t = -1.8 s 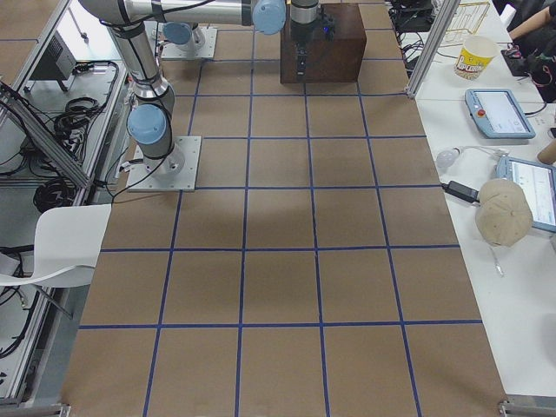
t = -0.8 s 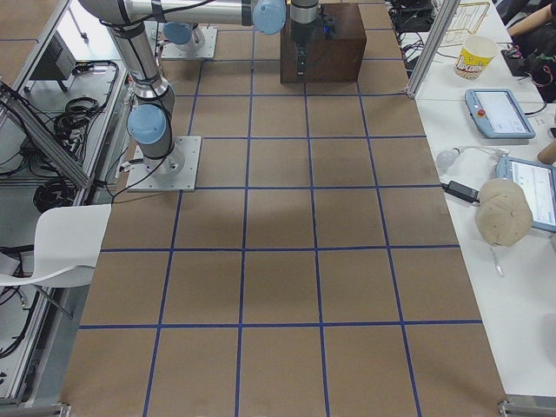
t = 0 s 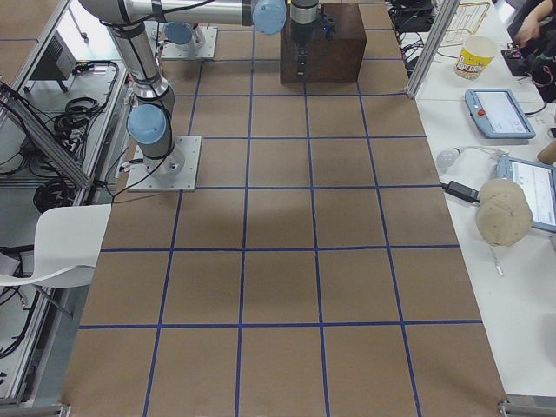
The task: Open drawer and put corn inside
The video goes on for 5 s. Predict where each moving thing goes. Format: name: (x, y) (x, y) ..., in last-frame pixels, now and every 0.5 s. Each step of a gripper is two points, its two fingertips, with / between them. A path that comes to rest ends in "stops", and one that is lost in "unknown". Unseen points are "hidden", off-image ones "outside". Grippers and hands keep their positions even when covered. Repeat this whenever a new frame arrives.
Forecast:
robot's left gripper: outside/(284, 4) outside/(282, 6) outside/(283, 6) outside/(283, 3) outside outside (299, 4)/(299, 8) (302, 14)/(302, 17) (304, 21)/(303, 23) (304, 24)/(304, 26) (304, 26)/(304, 28)

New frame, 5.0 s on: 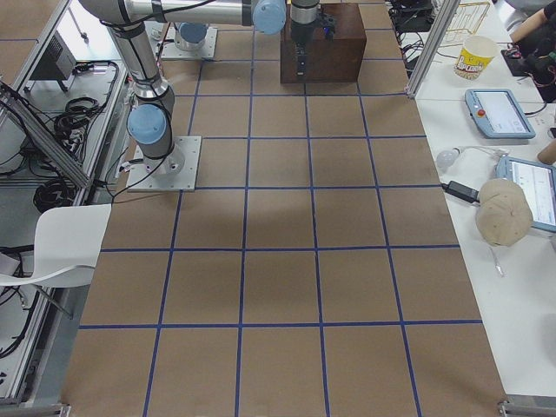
robot's left gripper: (304, 26)/(304, 28) (306, 27)/(306, 29) (308, 26)/(307, 29) (308, 24)/(306, 26) (308, 22)/(307, 25) (310, 19)/(308, 21) (309, 15)/(306, 18) (309, 12)/(306, 15) (309, 8)/(305, 11) outside outside

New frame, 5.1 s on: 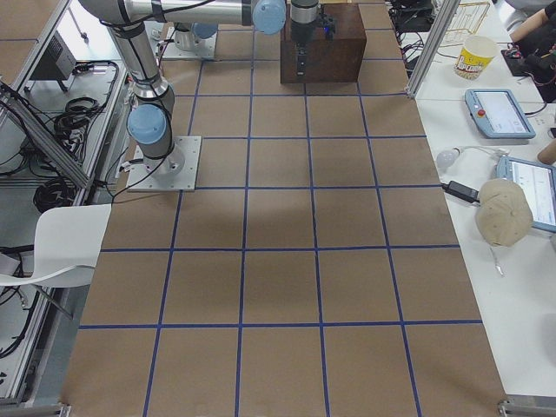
robot's left gripper: outside (286, 3)/(294, 9) (286, 10)/(294, 16) (287, 13)/(294, 19) (288, 17)/(292, 20) (293, 9)/(295, 11) outside outside outside (315, 2)/(315, 4) (310, 12)/(310, 14)

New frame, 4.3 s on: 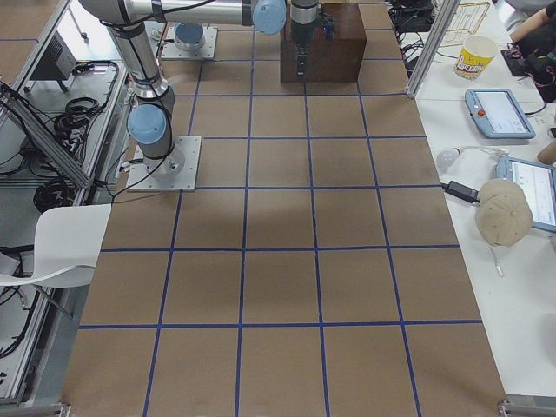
robot's left gripper: outside (311, 8)/(311, 10) (309, 16)/(309, 17) (308, 19)/(308, 21) (309, 17)/(309, 22) (311, 11)/(311, 17) outside/(315, 4) (311, 1)/(311, 11) (300, 3)/(299, 13) (290, 3)/(289, 13) (286, 1)/(286, 10)

